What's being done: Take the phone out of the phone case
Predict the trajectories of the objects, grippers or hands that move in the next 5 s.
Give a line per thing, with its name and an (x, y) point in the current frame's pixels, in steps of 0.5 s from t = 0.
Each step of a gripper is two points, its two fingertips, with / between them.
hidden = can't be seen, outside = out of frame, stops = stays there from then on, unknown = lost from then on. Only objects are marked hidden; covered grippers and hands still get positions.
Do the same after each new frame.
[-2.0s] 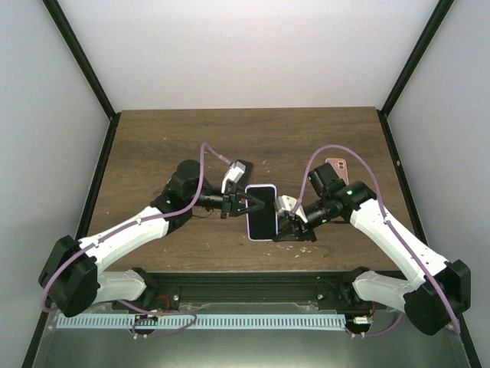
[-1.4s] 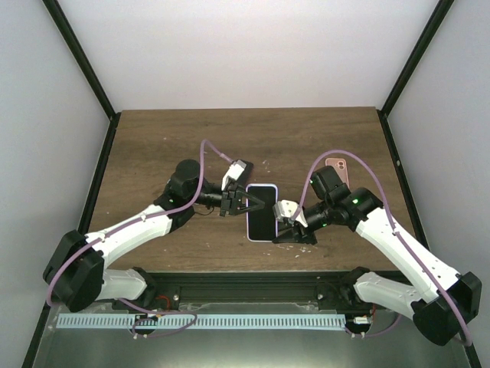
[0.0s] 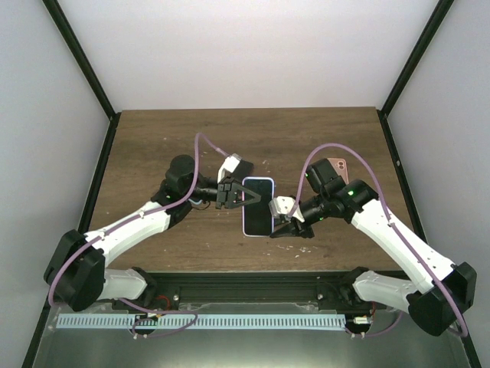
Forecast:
lavender phone case: (258, 206) (257, 206) (255, 199) (255, 189) (259, 188) (267, 188) (282, 192) (289, 200) stops
black phone with blue edge: (258, 206) (257, 206) (255, 199) (255, 189) (259, 188) (267, 188) (281, 192) (288, 200) stops
robot's left gripper: (261, 198)/(261, 199) (260, 198)/(260, 199) (258, 190)/(258, 191) (258, 182)/(258, 184) (262, 181)/(263, 182) (252, 178)/(263, 182) (256, 200)/(270, 207) (277, 207)/(291, 217) stops
robot's right gripper: (271, 234)/(268, 226) (268, 232)/(266, 223) (266, 219)/(264, 210) (263, 204)/(262, 192) (265, 196)/(264, 192) (269, 199)/(270, 199) (288, 202)/(290, 202) (292, 210)/(294, 211) stops

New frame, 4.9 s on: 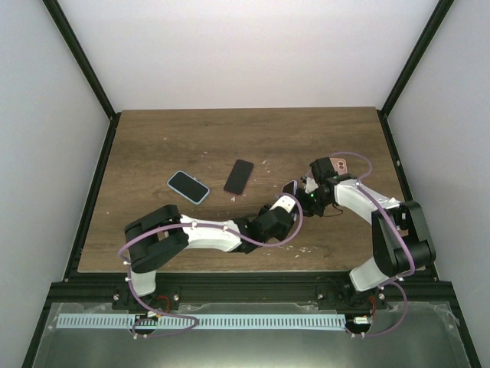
lavender phone case: (289, 202) (288, 202) (291, 197) (296, 189) (307, 173) (313, 165) (311, 166) (313, 163) (316, 161) (315, 172) (316, 175)
black phone with blue edge: (287, 202) (286, 201) (280, 195) (272, 186) (267, 188) (263, 187) (258, 183) (254, 182) stops
robot's left gripper: (278, 209)/(291, 218) (279, 206)/(292, 215) (281, 208)/(283, 209) (266, 196)/(268, 196) (262, 197)/(263, 198) (263, 193)/(263, 194) (255, 188)/(256, 190) (250, 189)/(258, 197) (254, 203)/(267, 213) (246, 209)/(261, 217) (214, 201)/(236, 203)
robot's right gripper: (291, 211)/(292, 211) (291, 211)/(292, 211) (287, 207)/(289, 208) (300, 198)/(302, 199) (317, 176)/(319, 176) (315, 175)/(316, 176) (314, 177)/(316, 177) (314, 170)/(315, 170) (323, 170)/(325, 170) (319, 181)/(320, 181) (321, 180)/(326, 181)

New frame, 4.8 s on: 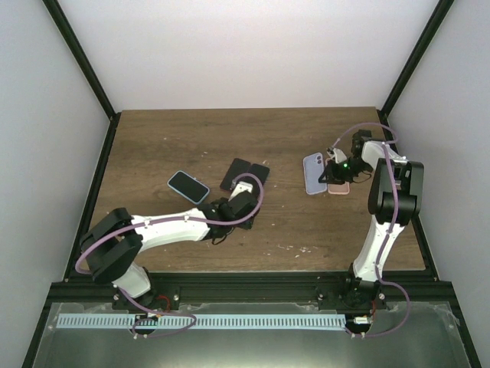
light blue phone case: (188, 187) (188, 187) (188, 187) (188, 187) (188, 187) (188, 188) (188, 202) (189, 209) (189, 210) stops
black phone with dark edge: (188, 187) (188, 187) (188, 187) (188, 187) (188, 187) (188, 188) (188, 202) (189, 209) (189, 210) stops
robot's left gripper: (233, 204)/(251, 210) (188, 197)/(213, 191) (173, 193)/(196, 178) (179, 181)/(200, 167) (168, 168)/(191, 159) (184, 158)/(204, 156) (173, 205)/(194, 202) (177, 209)/(202, 209) (180, 195)/(204, 201) (183, 200)/(207, 207) (184, 203)/(204, 208)
robot's right gripper: (320, 181)/(322, 182) (324, 176)/(333, 177) (315, 175)/(326, 174) (314, 179)/(324, 178) (313, 180)/(323, 179) (312, 181)/(323, 179) (312, 180)/(322, 179) (312, 180)/(322, 179) (313, 172)/(331, 166) (311, 174)/(326, 168) (312, 175)/(325, 169)

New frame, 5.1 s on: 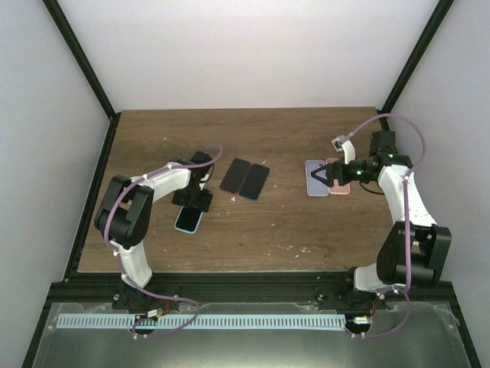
light blue phone case: (191, 213) (214, 190) (247, 178) (249, 175) (248, 175) (248, 174) (247, 180) (249, 186) (252, 189) (255, 190) (257, 190)
black phone with dark edge: (191, 213) (214, 190) (247, 178) (249, 175) (248, 175) (248, 174) (247, 180) (249, 186) (252, 189) (255, 190) (257, 190)
robot's left gripper: (184, 203)/(204, 209) (206, 181)/(228, 181) (234, 174)/(255, 168) (235, 172)/(255, 164) (226, 167)/(252, 159) (225, 177)/(239, 184) (242, 179)/(249, 187) (249, 177)/(251, 180) (255, 183)/(255, 184) (258, 183)/(258, 184) (260, 183)/(260, 184)
robot's right gripper: (312, 174)/(326, 168) (302, 175)/(313, 167) (265, 184)/(272, 174) (257, 186)/(261, 183) (260, 185)/(261, 183) (261, 185)/(262, 184) (261, 192)/(261, 191) (262, 196)/(262, 195) (267, 207)/(265, 195) (274, 217)/(271, 205) (276, 221)/(273, 209)

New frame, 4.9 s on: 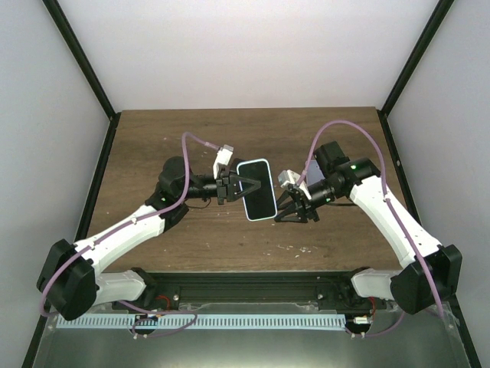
light blue phone case: (256, 189) (257, 191) (258, 191) (258, 190) (260, 189) (263, 190) (262, 178) (260, 168) (263, 172) (260, 173) (260, 163)
black phone with dark edge: (256, 189) (257, 191) (258, 191) (258, 190) (260, 189) (263, 190) (262, 178) (260, 168) (263, 172) (260, 173) (260, 163)
robot's left gripper: (260, 182)/(260, 183) (261, 185)/(261, 186) (262, 185)/(262, 186) (262, 184)/(262, 185) (265, 184)/(265, 185) (269, 185)/(269, 186) (266, 172)/(266, 173) (265, 163)/(265, 164) (269, 168)/(269, 169) (249, 168)/(265, 175) (259, 177)/(281, 193)
robot's right gripper: (276, 220)/(273, 209) (275, 220)/(272, 211) (274, 218)/(272, 213) (275, 217)/(273, 211) (277, 213)/(276, 207) (278, 210)/(277, 205) (274, 188)/(275, 178) (271, 171)/(270, 160) (271, 181)/(271, 180) (270, 179)/(270, 179) (274, 171)/(275, 171)

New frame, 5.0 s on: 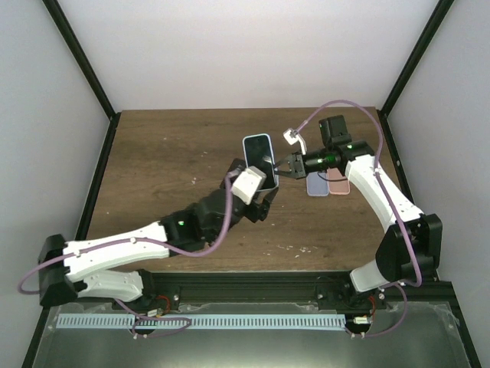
lavender phone case: (317, 178) (317, 178) (317, 178) (317, 178) (317, 178) (317, 178) (317, 178) (317, 178) (317, 178) (317, 178) (328, 175)
light blue phone case: (260, 163) (287, 193) (289, 201) (287, 201) (287, 200) (288, 197) (288, 191) (286, 187) (289, 170) (299, 163) (322, 159)
black phone with dark edge: (260, 163) (286, 193) (288, 201) (287, 201) (285, 200) (284, 197) (283, 193) (267, 182) (230, 179) (229, 180) (228, 184)
pink phone case: (338, 176) hidden (338, 176) (338, 176) (338, 176) (338, 176) (338, 176) hidden (338, 176) (338, 176) (349, 173)
robot's left gripper: (255, 173)/(278, 189) (262, 186)/(282, 200) (268, 204)/(283, 216) (278, 211)/(289, 220) (284, 208)/(293, 215) (279, 204)/(286, 210) (278, 202)/(279, 202) (262, 191)/(262, 192) (230, 191)/(231, 191) (224, 191)/(225, 191) (224, 195)/(225, 196)
robot's right gripper: (270, 170)/(271, 170) (290, 193)/(291, 193) (293, 207)/(294, 207) (293, 207)/(294, 207) (292, 206)/(293, 206) (288, 202)/(289, 203) (288, 198)/(289, 198) (293, 193)/(294, 193) (297, 180)/(298, 180) (303, 165)/(304, 165) (328, 166)/(329, 166)

